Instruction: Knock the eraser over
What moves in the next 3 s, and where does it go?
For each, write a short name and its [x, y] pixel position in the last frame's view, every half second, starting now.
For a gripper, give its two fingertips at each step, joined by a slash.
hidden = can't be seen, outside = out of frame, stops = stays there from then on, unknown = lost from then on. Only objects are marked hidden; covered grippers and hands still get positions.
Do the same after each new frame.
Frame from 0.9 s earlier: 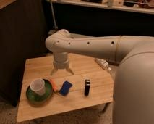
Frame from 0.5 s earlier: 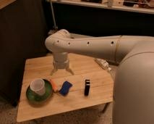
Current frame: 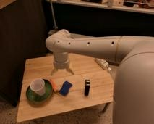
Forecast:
robot's right gripper: [53, 74]/[72, 73] [53, 74]/[72, 73] [53, 74]/[72, 73] [66, 71]/[83, 72] [89, 80]/[96, 81] [102, 87]/[103, 87] [92, 86]/[93, 86]

